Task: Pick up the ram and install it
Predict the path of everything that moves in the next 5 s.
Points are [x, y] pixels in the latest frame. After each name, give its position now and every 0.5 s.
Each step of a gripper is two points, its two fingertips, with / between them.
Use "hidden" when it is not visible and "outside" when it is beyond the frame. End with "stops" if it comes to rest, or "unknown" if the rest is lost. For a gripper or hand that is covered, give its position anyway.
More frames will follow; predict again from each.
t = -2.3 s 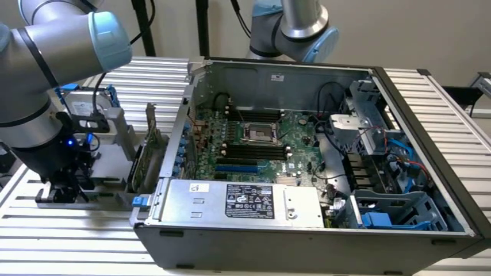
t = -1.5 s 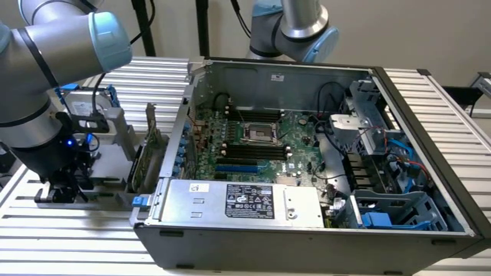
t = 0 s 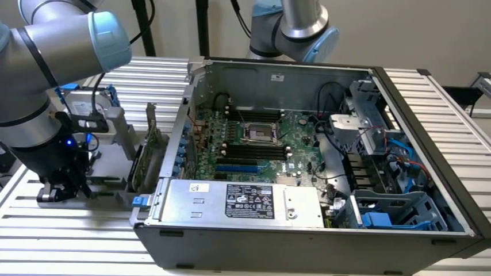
green RAM stick: [79, 195] [79, 195] [79, 195] [79, 194] [78, 192] [76, 188] [71, 181] [65, 175] [65, 167] [68, 158] [74, 148]
gripper: [84, 194]/[83, 196] [84, 194]/[83, 196] [84, 196]/[83, 197] [83, 195]/[83, 197] [82, 193]/[81, 195] [78, 188]/[77, 190] [73, 181]/[72, 183] [69, 174]/[68, 176] [68, 166]/[67, 168] [72, 158]/[71, 160] [78, 149]/[77, 151]

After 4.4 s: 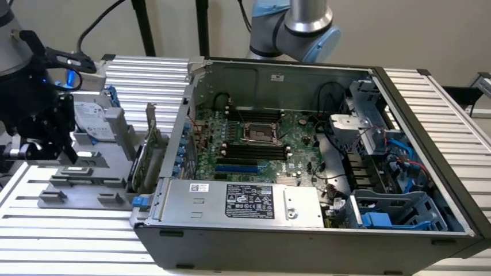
green RAM stick: [67, 159] [73, 150] [79, 140] [86, 130] [94, 122] [110, 120] [127, 118] [143, 116] [160, 113] [177, 114] [194, 115]
gripper: [71, 160]/[70, 161] [76, 151]/[76, 153] [84, 141]/[83, 143] [92, 130]/[91, 132] [103, 119]/[102, 121] [116, 111]/[116, 113] [133, 110]/[132, 112] [150, 110]/[149, 112] [167, 111]/[167, 113] [184, 113]/[183, 115] [200, 116]/[200, 117]

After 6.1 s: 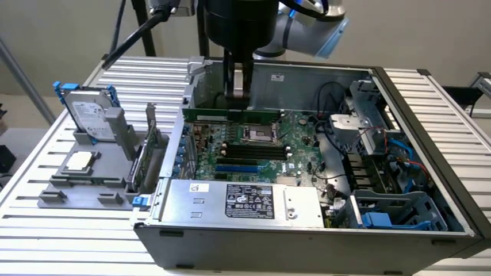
green RAM stick: [231, 117] [239, 111] [246, 105] [250, 99] [255, 98] [259, 98] stops
gripper: [235, 115]/[235, 116] [246, 110]/[246, 111] [252, 103]/[252, 105] [256, 97]/[256, 99] [260, 95]/[261, 96] [265, 96]/[266, 97] stops

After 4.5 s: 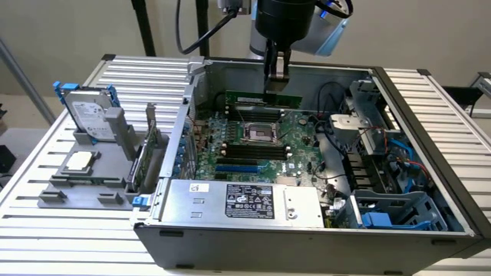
green RAM stick: [263, 100] [261, 101] [259, 103] [259, 107] [260, 111] [261, 114] [263, 117] [262, 120] [261, 124] [260, 127] [259, 130]
gripper: [268, 98]/[269, 99] [267, 99]/[268, 100] [263, 102]/[263, 103] [263, 106]/[263, 107] [266, 110]/[266, 111] [268, 113]/[268, 114] [268, 116]/[268, 117] [267, 119]/[267, 120] [265, 122]/[265, 124] [264, 126]/[264, 127] [263, 129]/[264, 130]

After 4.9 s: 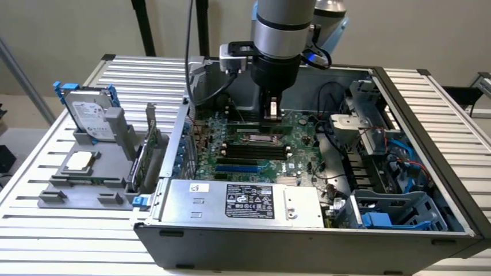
green RAM stick: [259, 130] [258, 133] [257, 136] [257, 139] [256, 142] [256, 145] [255, 148] stops
gripper: [263, 128]/[264, 129] [263, 131]/[263, 133] [263, 134]/[263, 136] [262, 138]/[262, 139] [262, 141]/[262, 142] [261, 144]/[261, 145] [261, 146]/[261, 147] stops

